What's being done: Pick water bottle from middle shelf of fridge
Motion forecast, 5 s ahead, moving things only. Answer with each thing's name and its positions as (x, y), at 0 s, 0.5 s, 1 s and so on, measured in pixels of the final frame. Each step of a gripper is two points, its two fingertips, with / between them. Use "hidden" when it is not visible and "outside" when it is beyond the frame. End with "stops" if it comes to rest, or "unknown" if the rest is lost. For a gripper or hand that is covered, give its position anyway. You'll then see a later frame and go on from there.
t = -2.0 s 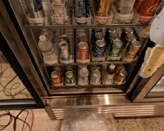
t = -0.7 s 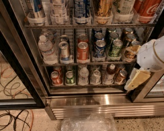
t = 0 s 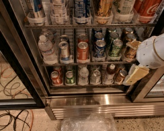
robot gripper: (124, 84)/(127, 44) (116, 83)/(123, 45) (104, 82)/(118, 47) (86, 78)/(105, 47) (80, 77)/(101, 46) (77, 79)/(98, 50) (69, 86)/(90, 59) (65, 89)/(83, 60) (59, 92)/(77, 62) (53, 95)/(73, 64) (48, 99)/(69, 66)

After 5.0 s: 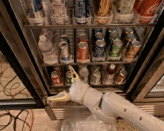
robot gripper: (48, 99)/(69, 66) (41, 99)/(63, 65) (38, 97)/(61, 64) (34, 93)/(59, 61) (24, 84)/(54, 53) (27, 83)/(56, 54) (27, 82)/(57, 54) (23, 84)/(58, 59) (23, 86)/(59, 62) (25, 86)/(61, 63) (27, 81)/(63, 62)

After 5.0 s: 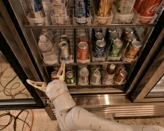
robot gripper: (27, 81)/(63, 62) (29, 77)/(60, 61) (32, 74)/(56, 62) (32, 74)/(56, 62) (31, 75)/(58, 61) (32, 74)/(57, 62) (35, 71)/(55, 62) (32, 70)/(57, 58) (32, 67)/(56, 55) (33, 62)/(56, 51) (31, 58)/(55, 47)

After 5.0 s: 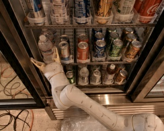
clear water bottle: (48, 50) (48, 50) (46, 50) (44, 52) (43, 54) (44, 53) (46, 51) (43, 51) (45, 56) (47, 60) (52, 65)
clear water bottle: (49, 40) (49, 40) (49, 40) (49, 40) (49, 40) (49, 40) (49, 41) (48, 43) (48, 46) (47, 49) (47, 50)
clear water bottle: (52, 34) (52, 34) (52, 34) (52, 34) (52, 34) (52, 34) (52, 34) (52, 35) (51, 37) (50, 39) (50, 39)
robot gripper: (31, 58)/(55, 47) (31, 58)/(55, 47) (31, 58)/(54, 47) (32, 58)/(51, 48) (35, 58)/(48, 49) (37, 56)/(50, 49) (38, 53)/(52, 48) (35, 53)/(50, 47) (37, 58)/(52, 51) (39, 64)/(54, 55) (45, 69)/(59, 59)

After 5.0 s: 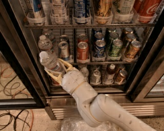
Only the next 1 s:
clear water bottle: (52, 65) (58, 70) (59, 74)
robot gripper: (45, 69)/(59, 59) (51, 76)/(63, 64) (52, 81)/(63, 68)

